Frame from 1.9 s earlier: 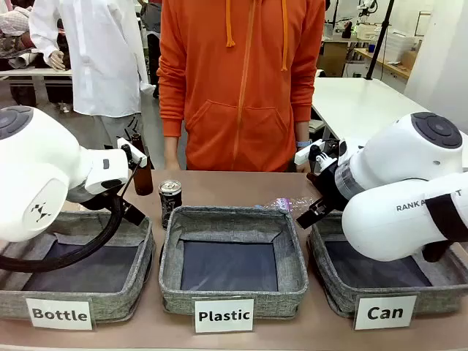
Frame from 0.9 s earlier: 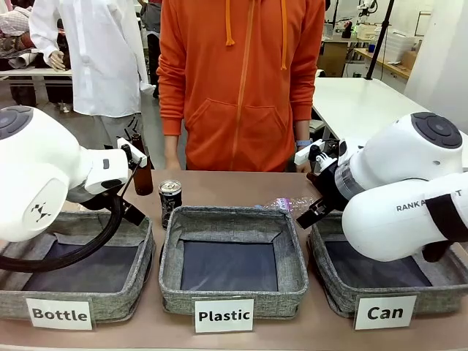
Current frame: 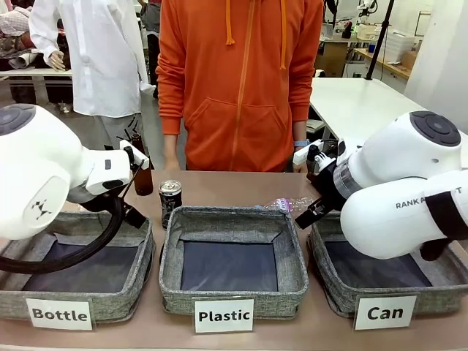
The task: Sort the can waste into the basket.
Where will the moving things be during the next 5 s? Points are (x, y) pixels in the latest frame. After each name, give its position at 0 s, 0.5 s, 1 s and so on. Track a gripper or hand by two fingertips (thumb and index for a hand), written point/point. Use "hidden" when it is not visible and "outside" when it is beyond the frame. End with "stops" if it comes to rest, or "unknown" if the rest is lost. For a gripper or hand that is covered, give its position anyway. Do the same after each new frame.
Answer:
brown glass bottle: (334, 193) (334, 193) (334, 193) (334, 193) (334, 193) (321, 184) (289, 160) (254, 145) (209, 162) (164, 179) (117, 226)
hand on the left: (178, 173)/(173, 182) (179, 173)/(174, 182) (179, 173)/(174, 182) (180, 173)/(175, 182) (180, 172)/(175, 181) (188, 168)/(183, 177) (206, 160)/(202, 168) (215, 155)/(209, 163) (191, 164)/(172, 175) (167, 174)/(134, 187) (126, 221)/(87, 228)
hand on the right: (295, 172)/(301, 178) (295, 172)/(301, 178) (295, 172)/(301, 178) (305, 179)/(318, 186) (316, 186)/(335, 193) (313, 182)/(328, 188) (292, 159)/(284, 164) (275, 143)/(252, 147) (276, 155)/(266, 159) (277, 166)/(279, 171) (287, 171)/(293, 177)
robot's left gripper: (140, 226)/(114, 208) (132, 201)/(107, 200) outside outside outside outside (73, 171)/(52, 178) (76, 169)/(55, 176) (124, 129)/(106, 144) (59, 155)/(55, 166) outside
robot's right gripper: (322, 206)/(298, 223) (339, 190)/(311, 190) (458, 156)/(446, 127) outside stops

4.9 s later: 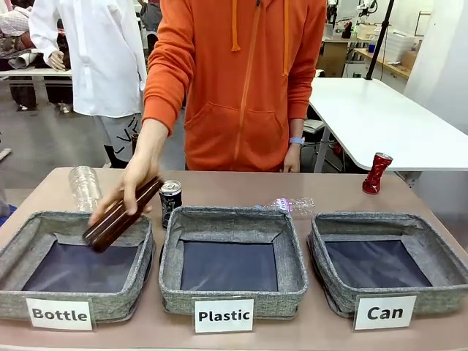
brown glass bottle: (121, 216) (99, 265) (100, 265) (99, 265) (96, 260) stops
large clear plastic bottle: (87, 192) (87, 192) (87, 192) (87, 192) (87, 192) (87, 192) (87, 192) (87, 192) (87, 192) (88, 171) (107, 115)
hand on the left: (132, 213)/(90, 224) (102, 252)/(76, 244) (175, 189)/(164, 189) (224, 145)/(225, 152) (185, 170)/(181, 179) (184, 171)/(180, 180) (183, 171)/(178, 180) (149, 147)/(138, 152) (116, 163)/(90, 166) (108, 170)/(68, 176) (129, 118)/(88, 118)
hand on the right: (285, 172)/(291, 178) (295, 168)/(298, 172) (296, 171)/(300, 177) (293, 172)/(298, 180) (276, 172)/(282, 180) (275, 173)/(280, 181) (275, 173)/(280, 182) (278, 173)/(284, 182) stops
robot's left gripper: outside outside outside (61, 165)/(70, 161) (138, 171)/(128, 157) (128, 174)/(122, 161) (137, 207)/(142, 187) (145, 214)/(152, 192) (60, 219)/(83, 194) outside outside

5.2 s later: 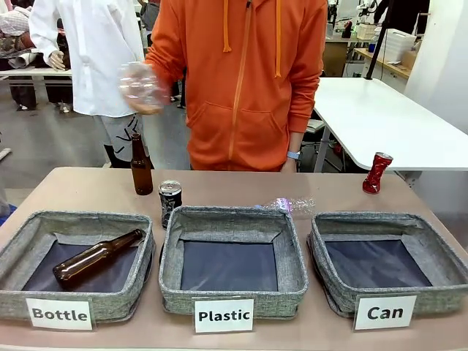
large clear plastic bottle: (143, 86) (216, 125) (222, 181) (240, 269) (233, 273) stops
hand on the left: (159, 110)/(130, 95) (208, 104)/(233, 126) (217, 160)/(224, 179) (227, 164)/(208, 209) (228, 153)/(215, 190) (224, 145)/(227, 160) (195, 169)/(186, 176) (177, 171)/(172, 180) (174, 172)/(168, 181) (176, 172)/(171, 180) (180, 171)/(174, 180)
hand on the right: (282, 174)/(287, 183) (283, 174)/(288, 183) (285, 174)/(290, 183) (286, 174)/(291, 183) (283, 174)/(288, 183) (277, 173)/(282, 182) (269, 173)/(275, 182) (268, 173)/(274, 182) (269, 173)/(274, 182) (269, 179)/(276, 188) (268, 188)/(277, 197)
robot's left gripper: outside outside/(7, 145) (102, 169)/(107, 148) (37, 188)/(62, 169) outside/(11, 181) (86, 189)/(97, 164) (129, 199)/(138, 178) (150, 213)/(158, 192) (159, 213)/(167, 193) (174, 219)/(181, 206) (180, 215)/(183, 209)

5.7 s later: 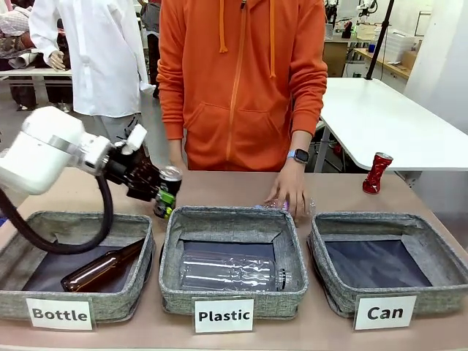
brown glass bottle: (101, 268) (98, 264) (93, 259) stops
black drink can: (167, 192) (94, 185) (37, 204) (63, 203) (128, 192) (179, 189) (296, 185) (356, 193) (367, 209) (375, 233) (382, 263)
small plastic bottle with blue cap: (286, 208) (263, 187) (258, 181) (253, 221) (239, 247) (234, 254) stops
hand on the right: (267, 201)/(279, 209) (259, 178)/(258, 198) (277, 176)/(244, 184) (283, 188)/(264, 214) (287, 182)/(271, 208) (265, 152)/(256, 157) outside outside outside outside outside
robot's left gripper: (174, 201)/(177, 193) (96, 199)/(106, 187) (41, 213)/(52, 198) (68, 216)/(77, 201) (148, 197)/(150, 184) (170, 201)/(169, 188) (306, 197)/(300, 182) (396, 209)/(391, 194) (390, 228)/(384, 212) (381, 229)/(375, 208) (386, 224)/(376, 191)

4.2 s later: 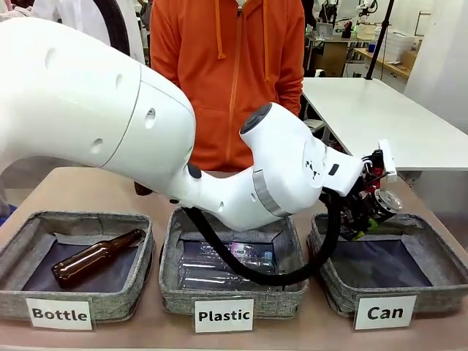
black drink can: (371, 216) (378, 245) (385, 274) stops
brown glass bottle: (141, 167) (141, 167) (141, 167) (141, 167) (141, 167) (153, 166) (163, 156) (139, 173) (122, 214) (122, 242) (121, 264)
hand on the left: outside outside outside (178, 156)/(165, 162) (156, 162)/(124, 168) (166, 165)/(135, 166) (169, 145)/(150, 166) (127, 160)/(139, 197) (117, 191)/(121, 225) (132, 212)/(121, 231) (157, 209)/(140, 216)
hand on the right: outside outside outside (297, 175)/(301, 185) (299, 178)/(303, 188) (288, 177)/(292, 187) (283, 176)/(287, 186) (282, 176)/(286, 185) stops
robot's left gripper: (376, 228)/(370, 209) (386, 228)/(377, 201) (376, 217)/(363, 186) (259, 173)/(247, 155) (52, 143)/(60, 157) outside outside outside outside outside outside
robot's right gripper: outside outside outside outside outside outside outside outside outside (445, 175)/(433, 168) (438, 180)/(427, 176)

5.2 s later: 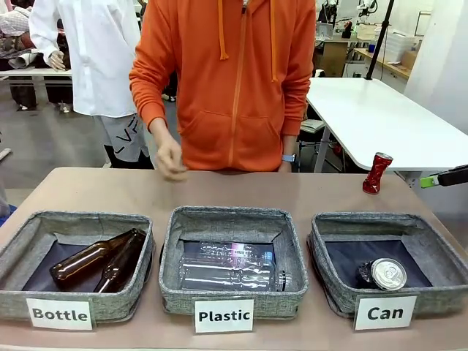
crushed red can: (377, 173) (377, 173) (377, 173) (377, 173) (377, 173) (377, 173) (380, 172) (386, 170) (393, 169) (399, 167) (404, 165)
hand on the left: (183, 170)/(180, 179) (182, 167)/(176, 174) (174, 171)/(169, 180) (173, 173)/(167, 181) (173, 173)/(167, 181) (173, 173)/(167, 181) (174, 172)/(169, 181) (178, 172)/(173, 181) (181, 172)/(176, 181) (184, 172)/(179, 181) (186, 172)/(181, 181)
robot's left gripper: outside (6, 195)/(15, 234) (19, 208)/(26, 245) stops
robot's right gripper: (431, 181)/(421, 183) (414, 179)/(403, 185) (399, 178)/(387, 183) (383, 176)/(371, 180) (380, 173)/(367, 175) (381, 166)/(367, 167) (372, 167)/(367, 168) (370, 167)/(367, 168) (376, 155)/(376, 155) stops

